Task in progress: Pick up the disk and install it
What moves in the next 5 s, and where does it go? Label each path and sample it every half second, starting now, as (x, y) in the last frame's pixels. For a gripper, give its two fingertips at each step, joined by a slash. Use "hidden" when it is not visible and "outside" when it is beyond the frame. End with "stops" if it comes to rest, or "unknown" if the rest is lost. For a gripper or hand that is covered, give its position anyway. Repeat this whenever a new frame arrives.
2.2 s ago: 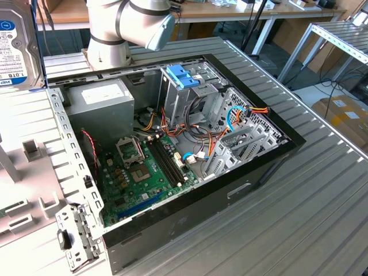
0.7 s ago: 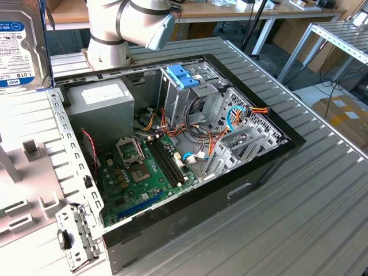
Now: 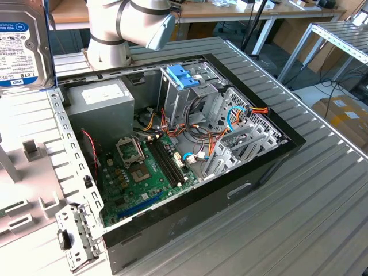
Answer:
hard disk in blue caddy: (9, 44) (11, 44) (13, 44) (15, 45) (17, 45) (19, 45) (21, 45) (24, 45) (26, 46) (29, 46) (31, 46)
gripper: outside outside outside outside outside outside outside outside outside/(3, 42) (0, 29)/(6, 42) (4, 30)/(9, 42)

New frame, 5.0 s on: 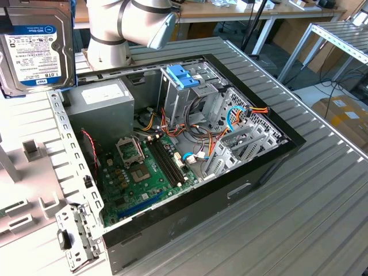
hard disk in blue caddy: (31, 46) (33, 46) (36, 47) (39, 47) (42, 47) (45, 47) (48, 47) (51, 47) (55, 48) (58, 48) (61, 48)
gripper: (4, 30)/(9, 42) (6, 30)/(12, 43) (9, 30)/(15, 43) (13, 30)/(19, 43) (18, 30)/(24, 43) (21, 31)/(27, 43) (24, 31)/(30, 43) (28, 31)/(34, 43) (31, 31)/(38, 43) (34, 31)/(41, 43) (39, 31)/(45, 43)

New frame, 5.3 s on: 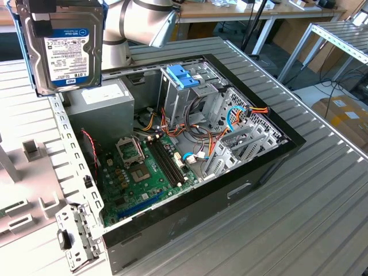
hard disk in blue caddy: (63, 48) (68, 49) (74, 51) (80, 52) (86, 53) (87, 54) (89, 55) (92, 56) (94, 57) (96, 57) (98, 58)
gripper: (41, 31)/(47, 43) (43, 31)/(50, 43) (53, 32)/(60, 44) (63, 36)/(70, 48) (65, 37)/(72, 49) (67, 38)/(74, 50) (69, 39)/(76, 51) (72, 40)/(79, 52) (74, 41)/(82, 53) (76, 42)/(84, 54) (79, 43)/(86, 55)

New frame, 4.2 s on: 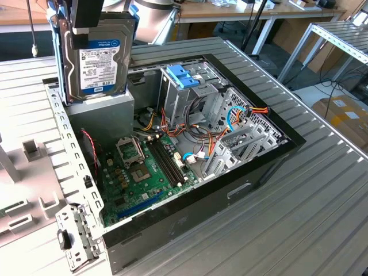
hard disk in blue caddy: (95, 57) (97, 58) (99, 59) (102, 60) (105, 61) (108, 62) (110, 63) (113, 64) (117, 66) (120, 67) (122, 68)
gripper: (75, 41)/(83, 53) (77, 42)/(85, 54) (80, 43)/(87, 55) (83, 44)/(90, 56) (85, 45)/(93, 57) (88, 46)/(96, 58) (91, 47)/(99, 60) (95, 48)/(103, 60) (99, 49)/(107, 61) (102, 50)/(110, 63) (104, 51)/(113, 64)

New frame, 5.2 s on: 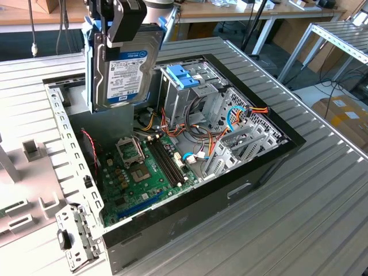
hard disk in blue caddy: (123, 68) (126, 70) (128, 71) (130, 72) (133, 74) (136, 75) (139, 77) (141, 78) (144, 79) (146, 80) (149, 81)
gripper: (105, 52)/(114, 64) (108, 53)/(116, 66) (110, 55)/(119, 67) (112, 56)/(121, 69) (115, 57)/(123, 70) (118, 59)/(127, 72) (121, 61)/(130, 74) (125, 63)/(134, 75) (127, 64)/(136, 77) (130, 65)/(139, 78) (133, 66)/(142, 79)

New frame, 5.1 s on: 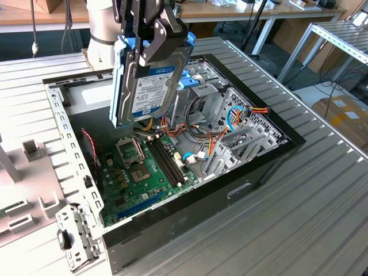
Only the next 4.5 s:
hard disk in blue caddy: (149, 82) (152, 83) (155, 85) (158, 87) (162, 88) (165, 89) (168, 91) (171, 92) (174, 94) (177, 95)
gripper: (133, 67)/(142, 79) (136, 68)/(145, 81) (140, 70)/(149, 83) (143, 71)/(152, 84) (145, 72)/(155, 85) (149, 74)/(159, 87) (153, 75)/(163, 88) (156, 77)/(166, 90) (160, 78)/(170, 91) (162, 80)/(172, 93)

